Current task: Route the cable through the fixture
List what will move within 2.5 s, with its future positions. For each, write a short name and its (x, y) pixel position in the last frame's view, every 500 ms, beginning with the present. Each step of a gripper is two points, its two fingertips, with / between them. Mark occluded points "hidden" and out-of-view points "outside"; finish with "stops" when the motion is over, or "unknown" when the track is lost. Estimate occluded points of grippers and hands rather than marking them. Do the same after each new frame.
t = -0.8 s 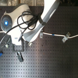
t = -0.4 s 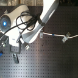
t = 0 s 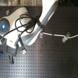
robot gripper: (16, 33)/(16, 35) (14, 32)/(13, 34) (12, 31)/(11, 32) (9, 30)/(8, 32) (10, 31)/(9, 33) (11, 31)/(10, 33)

